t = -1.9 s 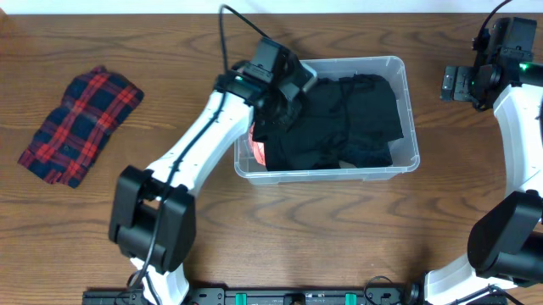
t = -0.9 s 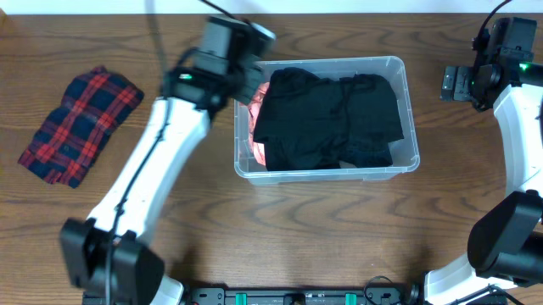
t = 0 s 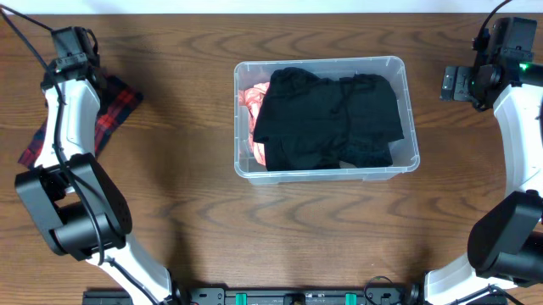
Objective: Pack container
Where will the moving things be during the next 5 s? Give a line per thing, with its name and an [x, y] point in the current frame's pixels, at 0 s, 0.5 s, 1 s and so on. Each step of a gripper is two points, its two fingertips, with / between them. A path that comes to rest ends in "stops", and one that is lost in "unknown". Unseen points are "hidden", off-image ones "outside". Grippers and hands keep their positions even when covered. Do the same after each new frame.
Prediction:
red and navy plaid shirt: [81, 126] [81, 126] [81, 126] [81, 126] [81, 126] [81, 126] [81, 126] [82, 125] [104, 82] [151, 57] [253, 63]
robot's left gripper: [56, 98]/[88, 106] [74, 113]/[102, 124] [66, 99]/[105, 118] [86, 99]/[121, 116] [91, 107]/[125, 123] [97, 114]/[124, 128] [100, 117]/[113, 123] [106, 116]/[107, 117] [112, 78]/[113, 78] [159, 54]/[160, 55] [268, 60]/[268, 61]

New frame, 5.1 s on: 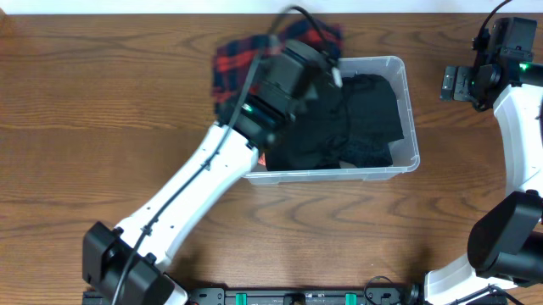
red and navy plaid shirt: [276, 66] [324, 86] [323, 98] [323, 106] [325, 110] [325, 111] [325, 111] [325, 112] [325, 113] [325, 113] [326, 121]
robot's left gripper: [286, 68]/[286, 69] [327, 91]/[327, 92] [328, 101]/[328, 102] [336, 111]/[336, 112] [329, 107]/[334, 150] [347, 108]/[347, 110] [320, 58]/[321, 59] [316, 106]/[317, 106] [318, 98]/[318, 99] [337, 108]/[338, 108] [339, 139]/[339, 139]

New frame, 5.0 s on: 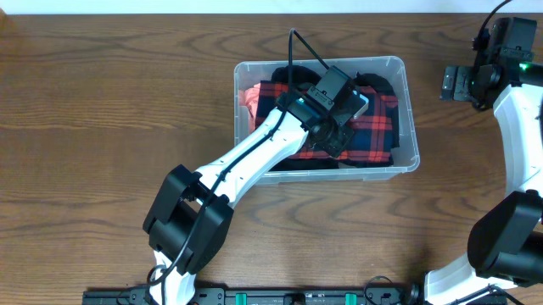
robot's left gripper: [339, 139]/[339, 139] [347, 91]/[348, 92] [344, 99]/[345, 100] [331, 70]/[332, 71] [295, 91]/[296, 91] [286, 80]/[286, 80] [149, 28]/[177, 31] [96, 56]/[143, 50] stops
robot's right gripper: [451, 86]/[499, 90] [451, 86]/[499, 90] [451, 86]/[499, 90] [451, 86]/[499, 90] [451, 86]/[499, 90] [451, 86]/[499, 90] [451, 86]/[499, 90] [451, 86]/[499, 90] [451, 86]/[499, 90] [448, 88]/[496, 92] [350, 86]/[399, 68]

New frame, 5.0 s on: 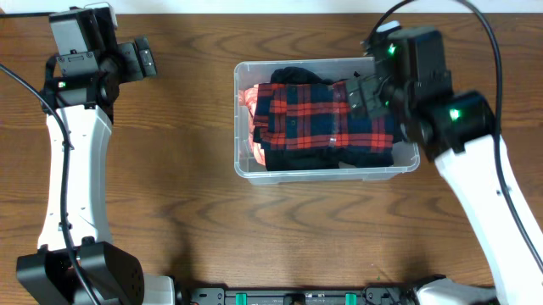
robot's left gripper: [96, 57]/[144, 51] [96, 57]/[144, 51] [96, 57]/[144, 52] [96, 57]/[144, 52] [96, 57]/[144, 51] [96, 57]/[144, 52] [96, 57]/[144, 51] [96, 58]/[144, 52] [110, 80]/[155, 74] [137, 114]/[179, 111] [154, 162]/[193, 160]
robot's right gripper: [350, 86]/[399, 68] [394, 127]/[456, 108] [381, 158]/[433, 146] [390, 163]/[439, 158] [392, 167]/[439, 165] stops

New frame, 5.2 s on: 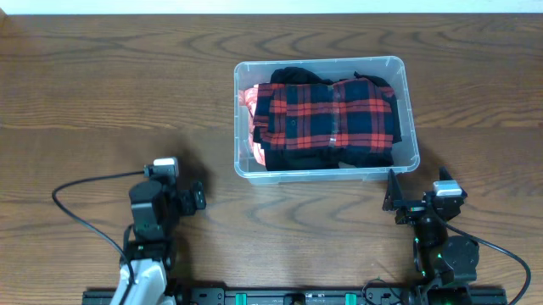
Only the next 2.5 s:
robot's left gripper: [157, 179]/[196, 178] [155, 182]/[195, 180] [152, 175]/[194, 175] [151, 171]/[196, 172] stops

